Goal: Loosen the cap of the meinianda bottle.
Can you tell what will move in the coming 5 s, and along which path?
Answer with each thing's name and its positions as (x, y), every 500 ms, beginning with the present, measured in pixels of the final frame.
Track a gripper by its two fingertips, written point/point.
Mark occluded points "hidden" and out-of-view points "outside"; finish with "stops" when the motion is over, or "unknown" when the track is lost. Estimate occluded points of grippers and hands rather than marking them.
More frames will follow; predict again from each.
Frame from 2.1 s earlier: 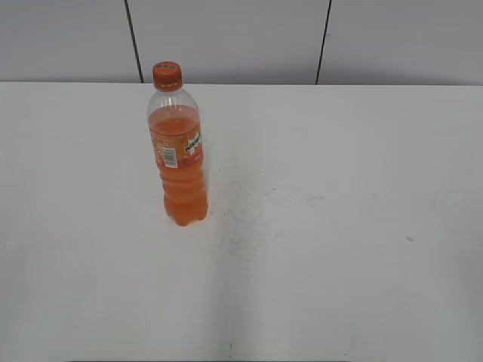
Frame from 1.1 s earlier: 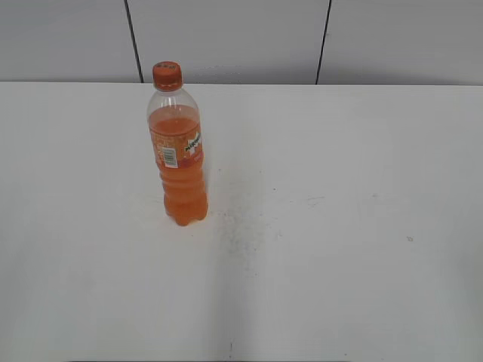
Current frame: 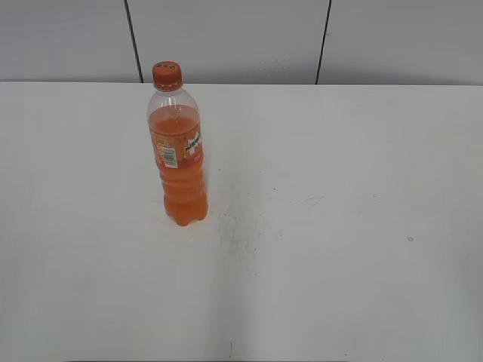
orange Mirinda soda bottle: (178, 149) (178, 149) (178, 149) (178, 149) (178, 149) (178, 149) (178, 149) (178, 149) (184, 147) (221, 154) (262, 166)
robot's left gripper: outside outside outside (23, 92)/(54, 107) (70, 140)/(81, 166) (130, 151)/(132, 184) (186, 166)/(185, 197) (200, 172)/(200, 199) (201, 175)/(201, 194) (248, 185)/(248, 206) (276, 192)/(277, 215)

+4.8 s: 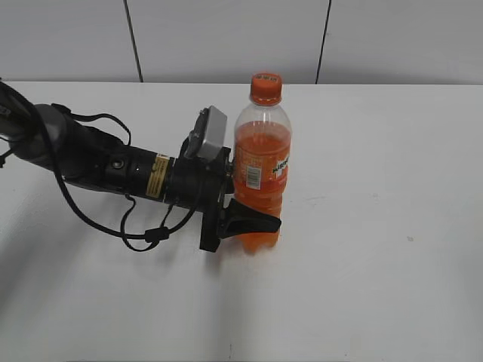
orange Mirinda soda bottle: (262, 166) (261, 167) (258, 167) (251, 166) (249, 166) (249, 166) (249, 166) (249, 166) (249, 166) (252, 170) (252, 170)
robot's right gripper: outside outside outside outside outside outside outside outside (460, 41)/outside (370, 50)/(421, 64) (258, 65)/(309, 79)

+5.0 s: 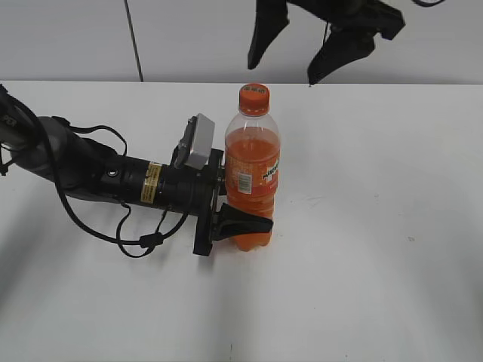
robot's right gripper: (253, 66)/(304, 79) (228, 90)/(279, 101) (231, 108)/(282, 117) (235, 106)/(277, 114) (240, 104)/(269, 110) (244, 107)/(270, 106) (250, 112)/(266, 101) (250, 117)/(253, 100) (250, 122)/(244, 103) (256, 124)/(239, 104) (259, 124)/(241, 104)

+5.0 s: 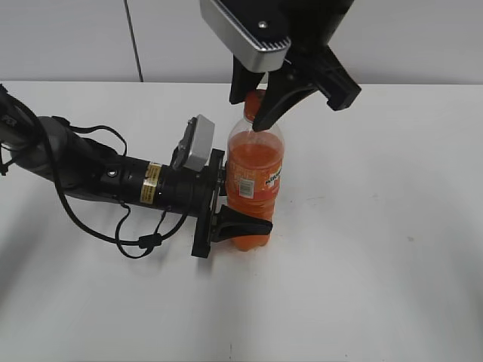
robot's right gripper: (259, 124)/(241, 104) (256, 121)/(239, 98) (248, 122)/(232, 92) (206, 75)/(225, 57) (230, 29)/(270, 34) (239, 77)/(279, 83) (238, 93)/(278, 100) (236, 94)/(276, 101) (242, 99)/(269, 104) (244, 105)/(263, 98) (250, 110)/(253, 94)

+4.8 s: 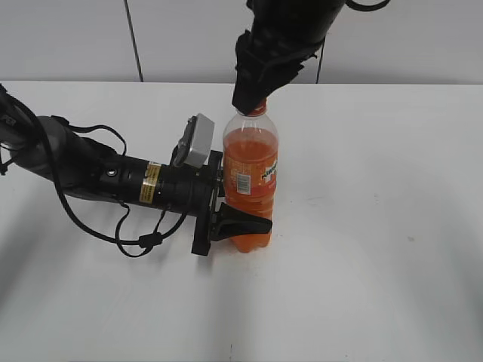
robot's right gripper: (247, 108)/(256, 95) (253, 112)/(249, 94) (254, 113)/(240, 94) (253, 114)/(240, 94) (253, 114)/(239, 93) (253, 116)/(237, 90) (249, 111)/(237, 83) (226, 80)/(240, 61) (231, 66)/(267, 71) (244, 64)/(282, 77) (238, 91)/(273, 101)

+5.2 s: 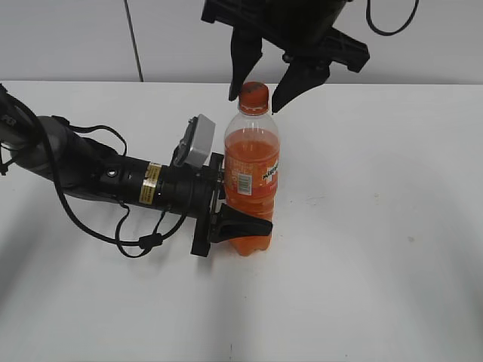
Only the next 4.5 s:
robot's right gripper: (236, 97)/(271, 107) (239, 98)/(268, 106) (243, 100)/(267, 100) (241, 106)/(257, 96) (247, 111)/(249, 94) (250, 113)/(242, 94) (249, 114)/(235, 94) (249, 115)/(235, 95) (249, 115)/(234, 94) (248, 116)/(231, 91)

